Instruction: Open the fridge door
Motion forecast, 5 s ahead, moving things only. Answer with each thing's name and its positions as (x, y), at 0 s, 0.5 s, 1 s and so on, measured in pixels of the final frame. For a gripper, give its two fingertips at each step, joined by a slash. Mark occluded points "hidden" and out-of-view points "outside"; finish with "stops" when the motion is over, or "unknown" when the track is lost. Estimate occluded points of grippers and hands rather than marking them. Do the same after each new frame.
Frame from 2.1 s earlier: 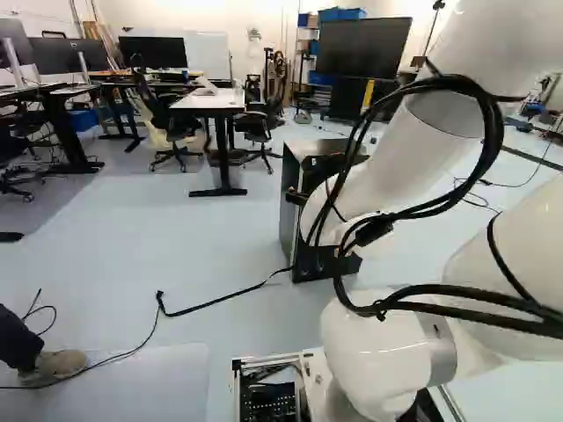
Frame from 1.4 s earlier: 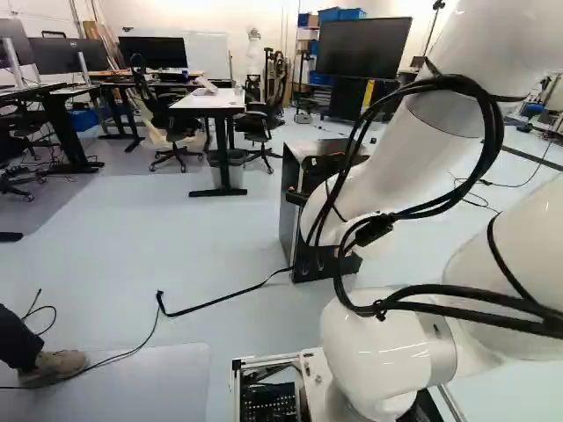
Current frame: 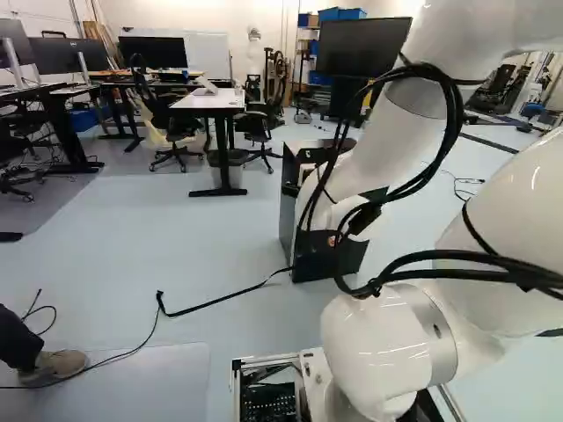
robot gripper: (286, 184)/(325, 151) (279, 180)/(314, 148) (273, 177)/(304, 146) (274, 176)/(298, 145) (288, 180)/(301, 147) (307, 188)/(306, 153) (302, 192)/(303, 158) (303, 197)/(298, 164) (304, 201)/(294, 170) (304, 201)/(291, 172) (304, 200)/(289, 173)

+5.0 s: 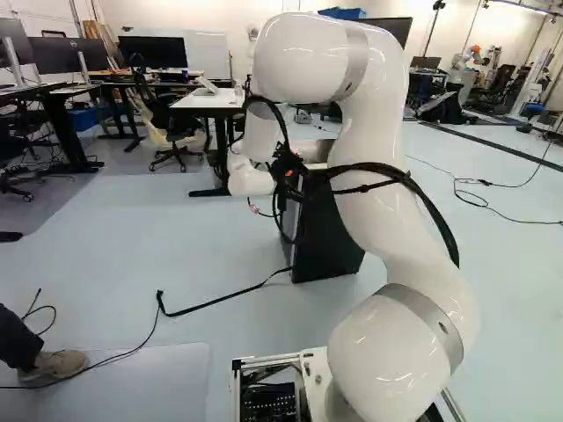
black mini fridge door: (339, 222) (339, 222) (339, 222) (340, 226) (346, 234) (355, 242) (378, 249) (393, 250) (397, 250) stops
black strap with cord: (220, 300) (220, 300) (220, 300) (221, 300) (223, 299) (230, 300) (246, 320) (262, 332) (265, 334) stops
robot gripper: (304, 200)/(289, 173) (316, 195)/(295, 172) (320, 195)/(301, 171) (331, 200)/(311, 174) (344, 211)/(322, 183) (359, 230)/(340, 198) (376, 255)/(359, 218) (378, 255)/(360, 219) (385, 249)/(368, 214) (390, 244)/(375, 209) (397, 239)/(385, 205)

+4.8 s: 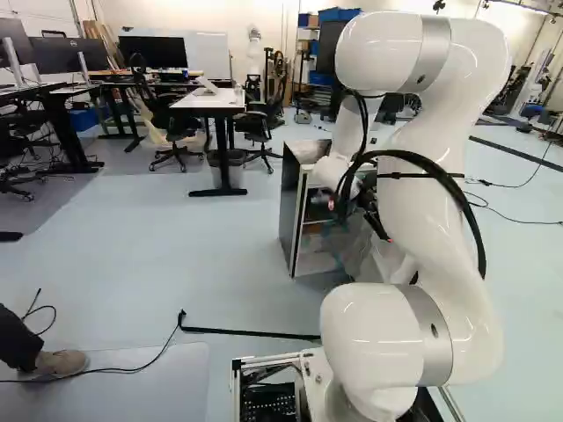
black mini fridge door: (398, 250) (405, 249) (413, 247) (420, 244) stops
black strap with cord: (266, 334) (271, 336) (279, 338) (293, 342) (298, 345) stops
robot gripper: (392, 241)/(380, 207) (404, 236)/(392, 203) (417, 231)/(405, 198) (429, 226)/(416, 193) (432, 224)/(420, 192) (423, 225)/(413, 191) (414, 225)/(407, 190) (407, 225)/(401, 188) (400, 225)/(396, 187) (396, 225)/(393, 185) (396, 223)/(394, 183)

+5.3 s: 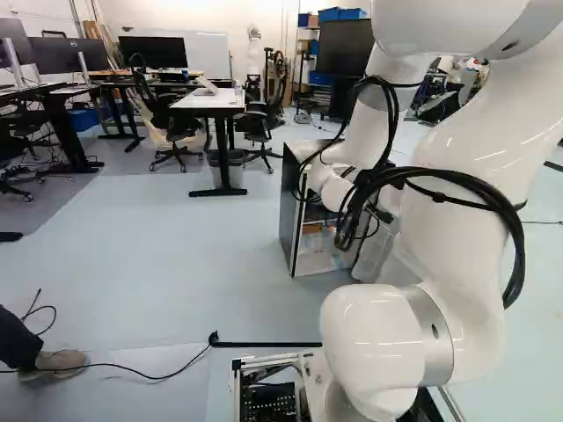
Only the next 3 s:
robot gripper: (395, 221)/(395, 180) (385, 212)/(391, 172) (358, 198)/(377, 161) (322, 188)/(354, 152) (300, 187)/(341, 152) (293, 189)/(336, 155) (291, 191)/(335, 156)

